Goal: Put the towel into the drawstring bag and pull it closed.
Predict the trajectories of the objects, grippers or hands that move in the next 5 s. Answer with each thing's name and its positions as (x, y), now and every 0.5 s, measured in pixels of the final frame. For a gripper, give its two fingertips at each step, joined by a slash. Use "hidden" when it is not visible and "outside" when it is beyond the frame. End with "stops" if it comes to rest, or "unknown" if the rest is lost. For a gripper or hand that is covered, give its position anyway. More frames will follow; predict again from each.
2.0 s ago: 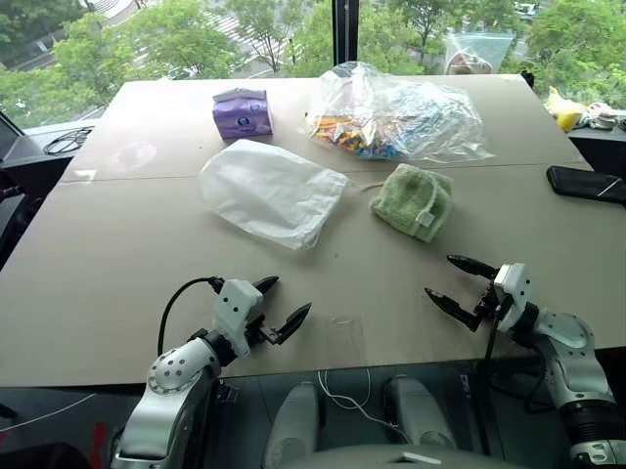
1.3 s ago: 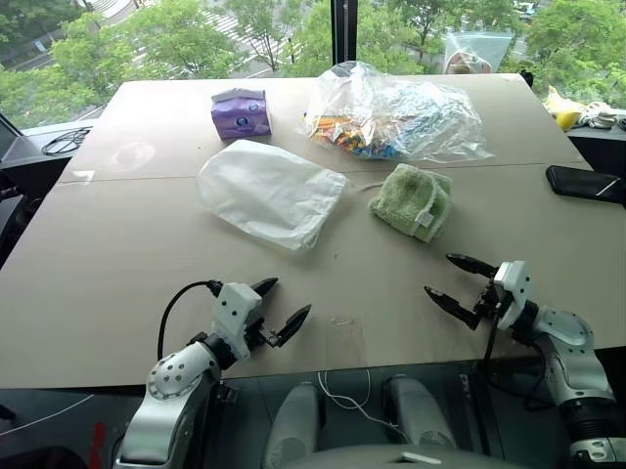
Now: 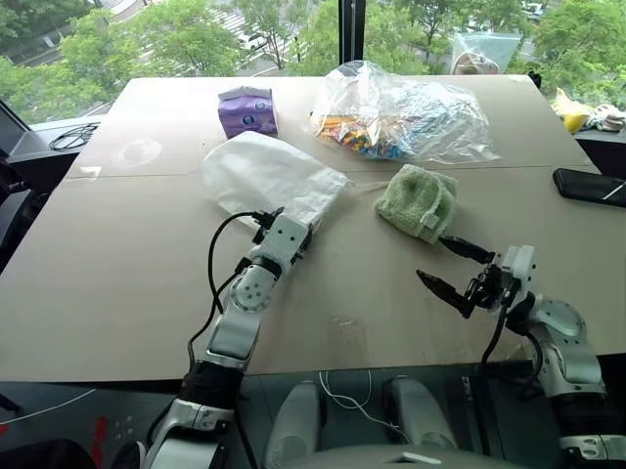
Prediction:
white drawstring bag: (274, 182) (275, 174) (276, 166) (274, 166) (273, 169) (271, 171) (277, 167) (303, 174) (309, 176) (317, 177) (314, 173)
green towel: (413, 201) (414, 202) (416, 202) (418, 204) (419, 204) (419, 209) (339, 232) (337, 223) (348, 216) (358, 201) (351, 188)
left gripper: (284, 207)/(312, 225) (278, 192)/(297, 203) (272, 176)/(281, 182) (270, 175)/(275, 178) (268, 177)/(273, 179) (267, 177)/(272, 180) (272, 176)/(278, 179) (307, 184)/(310, 188) (327, 194)/(331, 199) (346, 200)/(350, 204) (347, 194)/(351, 199)
right gripper: (416, 271)/(438, 237) (413, 243)/(440, 211) (411, 214)/(442, 184) (415, 202)/(437, 185) (419, 201)/(428, 191) (421, 208)/(426, 198) (345, 227)/(350, 222) (340, 219)/(345, 214) (349, 204)/(353, 199) (358, 186)/(362, 181) (348, 180)/(353, 174)

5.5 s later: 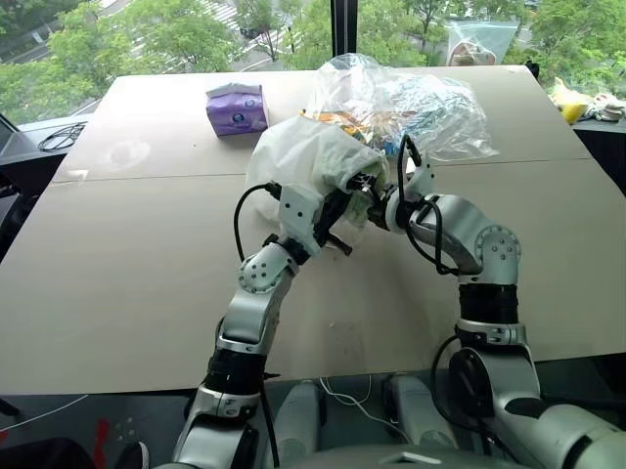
white drawstring bag: (310, 169) (300, 161) (302, 156) (312, 147) (322, 139) (308, 163) (299, 174) (306, 174) (326, 175) (321, 187) (307, 205)
green towel: (344, 176) (335, 172) (333, 168) (333, 160) (333, 151) (318, 165) (310, 176) (311, 175) (326, 176) (321, 188) (307, 207)
left gripper: (348, 189)/(352, 193) (339, 194)/(344, 200) (343, 197)/(347, 202) (351, 195)/(358, 199) (360, 192)/(368, 195) (340, 174)/(347, 178) (315, 156)/(321, 160) (291, 128)/(297, 132) (307, 130)/(310, 133) (307, 162)/(311, 164) (297, 214)/(301, 218)
right gripper: (337, 173)/(343, 167) (332, 177)/(341, 167) (336, 174)/(349, 163) (346, 168)/(360, 156) (355, 161)/(371, 149) (360, 167)/(374, 158) (361, 178)/(370, 173) (379, 161)/(385, 161) (364, 204)/(389, 184) (379, 206)/(405, 190) (385, 225)/(406, 212)

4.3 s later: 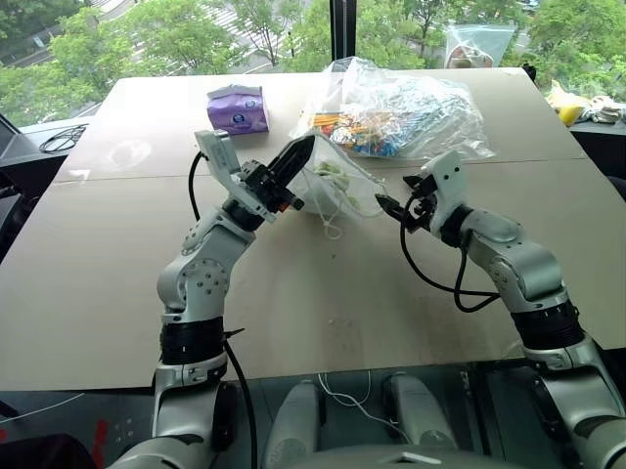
white drawstring bag: (328, 178) (311, 201) (305, 204) (303, 203) (334, 188) (359, 186) (363, 191) (365, 189) (364, 191) (363, 188) (361, 174)
green towel: (328, 178) (311, 202) (307, 206) (306, 204) (338, 189) (355, 187) (353, 192) (357, 190) (356, 190) (355, 190) (354, 180)
left gripper: (312, 135)/(315, 137) (301, 202)/(304, 205) (292, 210)/(296, 214) (284, 204)/(288, 208) (300, 168)/(309, 173) (308, 175)/(327, 186) (337, 219)/(355, 240) (376, 234)/(386, 261) (390, 241)/(395, 255) (342, 222)/(346, 225) (238, 175)/(245, 178)
right gripper: (375, 194)/(402, 178) (385, 223)/(409, 208) (378, 216)/(393, 205) (365, 200)/(371, 195) (413, 175)/(418, 169) (449, 165)/(455, 160) (452, 164)/(458, 160) (452, 163)/(458, 159) (453, 164)/(459, 160) (465, 155)/(471, 152) (484, 140)/(490, 138)

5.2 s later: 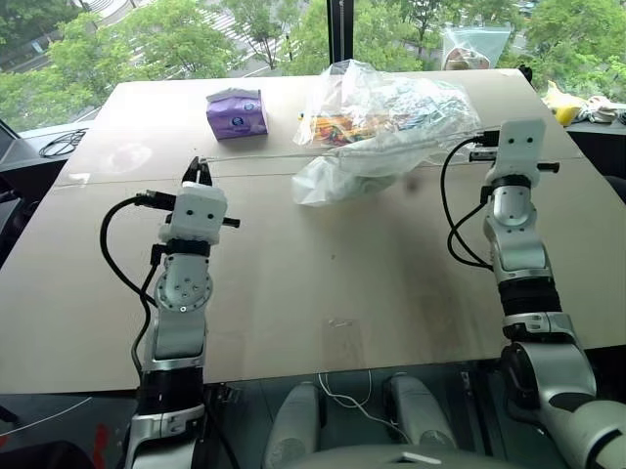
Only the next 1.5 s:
white drawstring bag: (360, 168) (345, 172) (321, 187) (318, 191)
green towel: (354, 176) (346, 176) (323, 188) (320, 191)
left gripper: (197, 156)/(204, 159) (122, 163)/(131, 165) (130, 203)/(143, 204) (200, 212)/(234, 220)
right gripper: (491, 134)/(498, 132) (515, 149)/(520, 147) (494, 185)/(503, 177) (430, 235)/(455, 209)

